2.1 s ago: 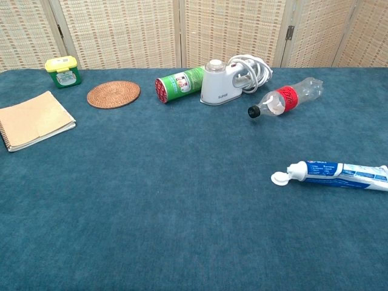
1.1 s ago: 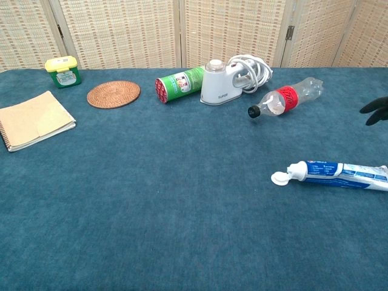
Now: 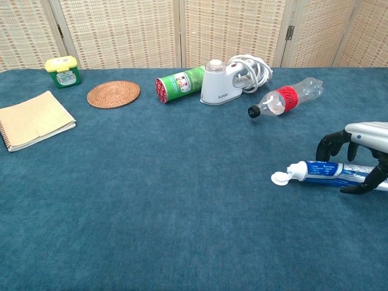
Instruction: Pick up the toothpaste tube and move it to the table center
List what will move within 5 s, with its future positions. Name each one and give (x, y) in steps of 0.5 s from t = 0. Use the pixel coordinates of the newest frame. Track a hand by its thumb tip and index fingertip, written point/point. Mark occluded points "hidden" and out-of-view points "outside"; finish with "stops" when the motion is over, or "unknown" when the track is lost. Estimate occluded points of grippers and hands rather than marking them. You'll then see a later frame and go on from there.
blue and white toothpaste tube: (337, 175) (337, 175) (335, 173) (314, 148) (267, 113) (204, 99) (154, 90) (127, 78) (112, 72) (105, 81) (107, 92)
left robot hand: outside outside outside outside outside outside (0, 0)/(25, 0) (0, 0)/(51, 0) (0, 0)/(71, 0) (1, 0)/(80, 0) (4, 0)/(86, 0)
right robot hand: (341, 190)/(318, 160) (337, 184)/(321, 161) (331, 180)/(319, 158) (310, 153)/(301, 131) (266, 119)/(260, 93) (205, 105)/(201, 75) (153, 96)/(154, 68) (127, 86)/(130, 58) (110, 80)/(115, 53) (102, 87)/(108, 62) (103, 99)/(109, 75)

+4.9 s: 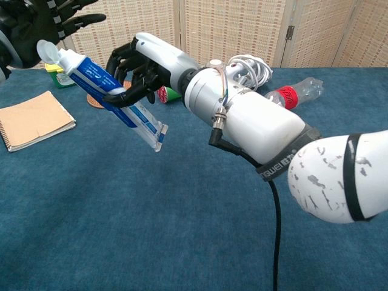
blue and white toothpaste tube: (107, 92) (109, 98) (110, 105) (112, 109) (113, 113) (114, 116) (118, 119) (143, 122) (189, 122) (204, 135) (206, 155)
left robot hand: (3, 0)/(84, 0) (15, 0)/(100, 0) (29, 0)/(116, 0) (61, 10)/(137, 7) (86, 27)/(150, 22) (96, 42)/(154, 34) (100, 48)/(154, 38) (72, 20)/(129, 20) (49, 0)/(105, 9) (46, 0)/(101, 12) (50, 19)/(87, 14)
right robot hand: (103, 98)/(109, 74) (105, 104)/(110, 79) (105, 108)/(111, 85) (107, 112)/(112, 89) (108, 116)/(112, 92) (109, 118)/(113, 94) (112, 121)/(116, 98) (137, 124)/(137, 101) (183, 126)/(172, 105) (205, 135)/(189, 118) (222, 120)/(192, 80)

